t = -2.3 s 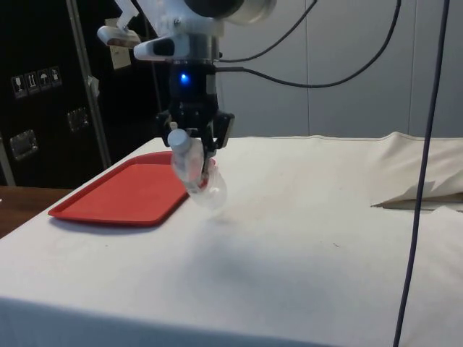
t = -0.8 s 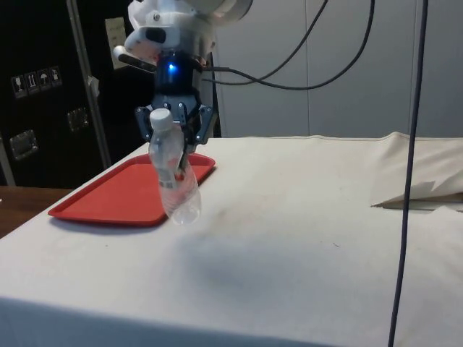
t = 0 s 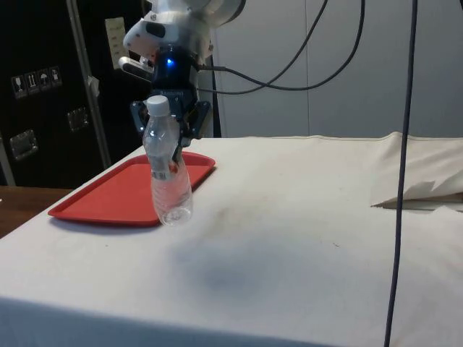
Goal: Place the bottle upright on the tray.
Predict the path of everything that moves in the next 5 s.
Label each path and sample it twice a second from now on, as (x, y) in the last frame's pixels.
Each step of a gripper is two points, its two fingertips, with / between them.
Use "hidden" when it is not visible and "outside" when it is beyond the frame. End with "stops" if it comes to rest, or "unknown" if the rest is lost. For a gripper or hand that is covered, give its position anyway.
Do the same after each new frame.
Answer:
clear plastic bottle: (167, 163) (171, 157) (179, 147) (185, 138) (190, 132) (188, 133) (187, 134) (184, 135) (179, 132) (168, 130) (154, 128)
black robot gripper: (156, 159)/(175, 161) (159, 151)/(178, 154) (166, 140)/(184, 143) (173, 131)/(192, 135) (178, 123)/(197, 127) (176, 124)/(195, 129) (175, 125)/(193, 130) (173, 126)/(190, 130) (168, 122)/(184, 127) (157, 121)/(173, 126) (144, 118)/(158, 124)

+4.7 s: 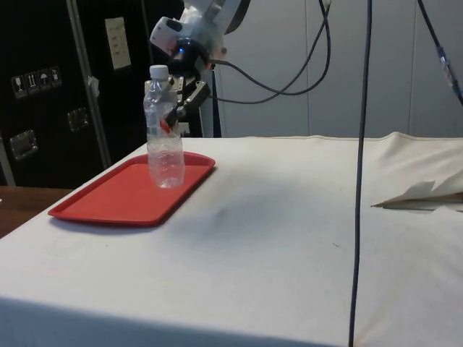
clear plastic bottle: (163, 129) (148, 127) (136, 128) (124, 129) (118, 134) (118, 138) (119, 141) (121, 145) (125, 154) (128, 161) (128, 161)
black robot gripper: (153, 120)/(168, 126) (138, 117)/(151, 124) (127, 118)/(139, 124) (116, 118)/(128, 124) (111, 123)/(122, 129) (111, 128)/(120, 134) (112, 131)/(121, 137) (114, 134)/(124, 140) (117, 143)/(128, 150) (120, 150)/(131, 157) (120, 150)/(131, 157)

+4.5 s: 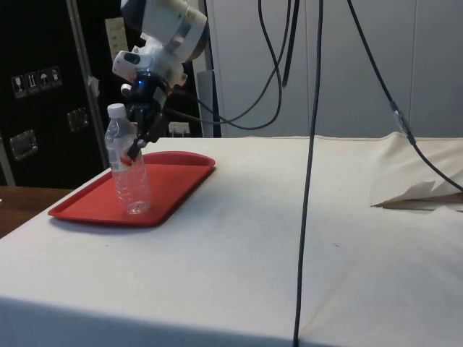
black robot gripper: (120, 150)/(131, 157) (120, 150)/(131, 157) (121, 150)/(132, 157) (121, 150)/(132, 157) (116, 147)/(140, 157) (114, 144)/(145, 155) (113, 142)/(148, 153) (116, 138)/(151, 148) (119, 137)/(154, 147) (123, 134)/(161, 144) (128, 132)/(168, 140)

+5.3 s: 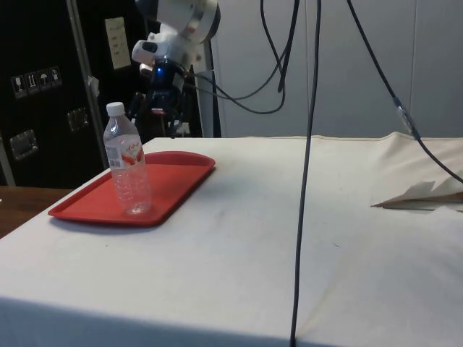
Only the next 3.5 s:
black robot gripper: (130, 130)/(172, 138) (135, 120)/(179, 127) (137, 101)/(179, 106) (137, 81)/(179, 85) (137, 62)/(180, 66) (140, 49)/(185, 52) (143, 40)/(187, 44) (145, 31)/(189, 37)

